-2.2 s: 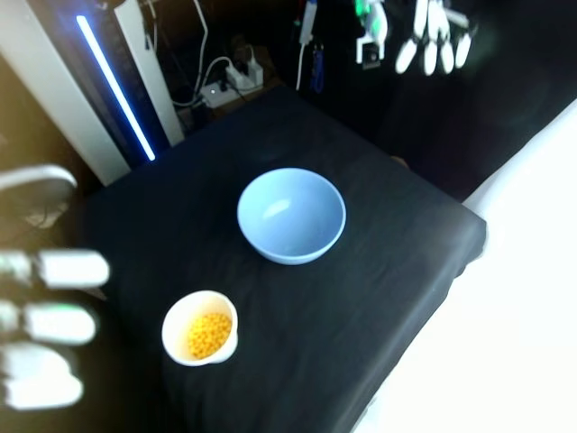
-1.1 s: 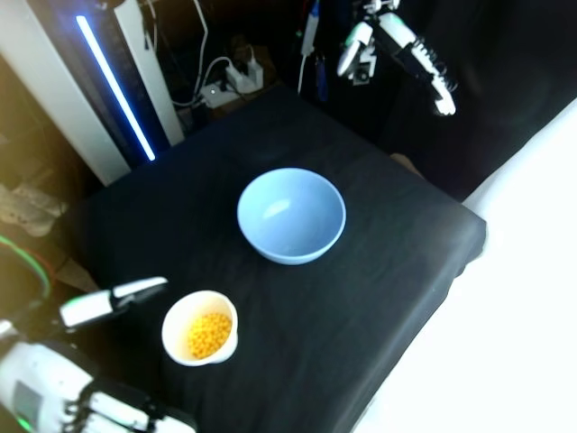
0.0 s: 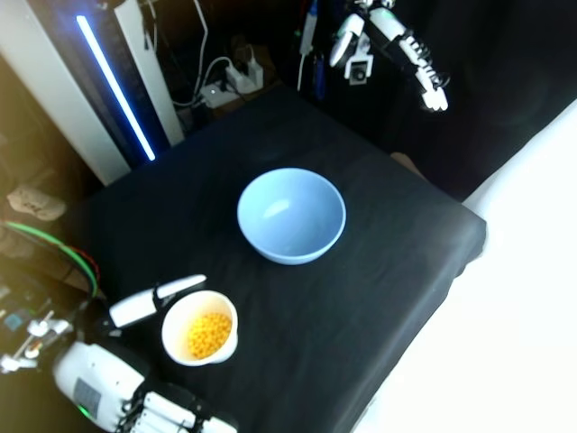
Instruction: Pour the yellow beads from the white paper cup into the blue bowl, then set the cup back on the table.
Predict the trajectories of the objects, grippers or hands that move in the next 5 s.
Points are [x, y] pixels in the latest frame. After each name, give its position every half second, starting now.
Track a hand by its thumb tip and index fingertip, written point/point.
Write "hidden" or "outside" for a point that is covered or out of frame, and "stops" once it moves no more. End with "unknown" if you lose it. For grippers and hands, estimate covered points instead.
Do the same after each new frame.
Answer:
white paper cup: [200, 328] [205, 318] [209, 307] [214, 297] [213, 286] [212, 276] [228, 264] [239, 231] [257, 203] [274, 193] [272, 199]
yellow beads: [208, 335] [211, 324] [213, 314] [215, 304] [213, 299] [216, 287] hidden hidden hidden hidden hidden
left robot hand: [206, 278]/[236, 431] [214, 271]/[244, 391] [223, 263]/[251, 351] [232, 256]/[259, 310] [230, 247]/[258, 305] [222, 240]/[259, 296] [217, 244]/[274, 283] [231, 231]/[295, 252] [251, 213]/[330, 221] [265, 203]/[360, 207] [262, 205]/[341, 212]
right robot hand: [332, 65]/[436, 109] [331, 70]/[431, 113] [329, 75]/[426, 116] [328, 80]/[421, 120] [327, 82]/[420, 123] [328, 84]/[416, 125] [329, 85]/[413, 127] [328, 86]/[413, 128] [323, 88]/[408, 134] [317, 91]/[399, 142] [317, 91]/[398, 142]

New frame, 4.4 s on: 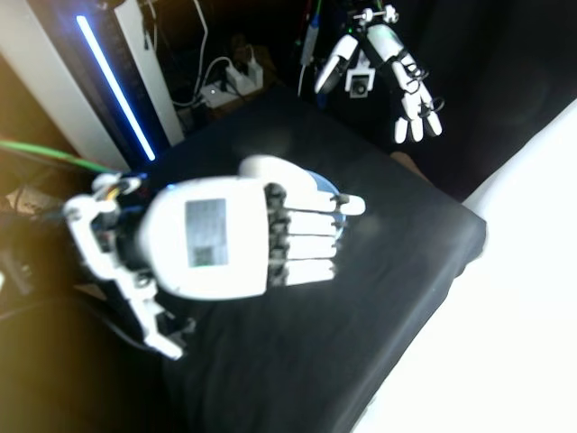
white paper cup: [274, 191] [272, 198] [270, 204] [270, 203] [270, 205] [240, 231] [204, 262] [186, 285] [179, 290] [174, 295] [169, 300]
left robot hand: [266, 203]/[363, 206] [263, 204]/[345, 211] [259, 206]/[326, 217] [259, 203]/[325, 216] [260, 205]/[325, 220] [228, 223]/[297, 245] [188, 245]/[262, 276] [181, 261]/[247, 295] [173, 262]/[241, 297] [180, 254]/[245, 325] [187, 246]/[250, 352]

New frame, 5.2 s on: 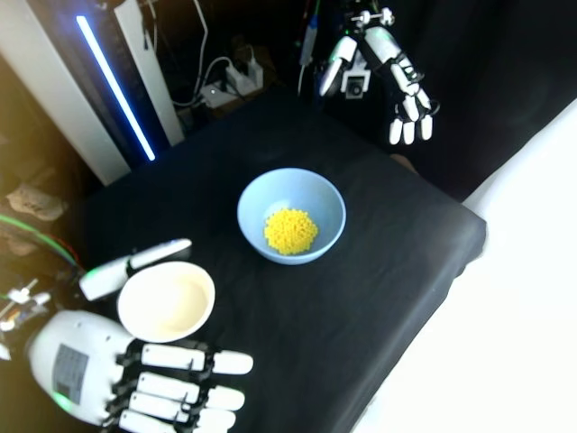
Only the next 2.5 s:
white paper cup: [167, 302] [175, 305] [180, 306] [180, 300] stops
left robot hand: [190, 243]/[252, 364] [196, 251]/[251, 362] [199, 257]/[249, 361] [186, 249]/[239, 361] [160, 244]/[217, 359] [122, 229]/[167, 334]
right robot hand: [322, 95]/[393, 143] [321, 94]/[388, 144] [320, 95]/[385, 144] [319, 97]/[385, 145] [320, 94]/[391, 143] [326, 65]/[410, 110]

